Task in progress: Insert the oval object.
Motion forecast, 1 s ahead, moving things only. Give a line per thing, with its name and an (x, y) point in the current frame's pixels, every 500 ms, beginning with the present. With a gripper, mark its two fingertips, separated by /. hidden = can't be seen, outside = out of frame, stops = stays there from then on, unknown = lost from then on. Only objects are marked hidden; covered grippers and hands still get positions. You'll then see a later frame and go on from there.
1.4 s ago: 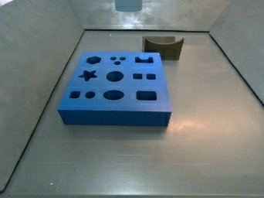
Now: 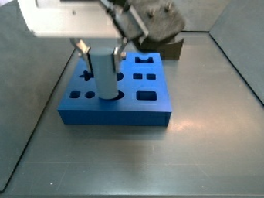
gray-blue oval peg: (105, 73) (110, 76) (113, 82)
robot gripper: (91, 72)/(117, 73) (98, 75)/(122, 76) (102, 84)/(125, 86)

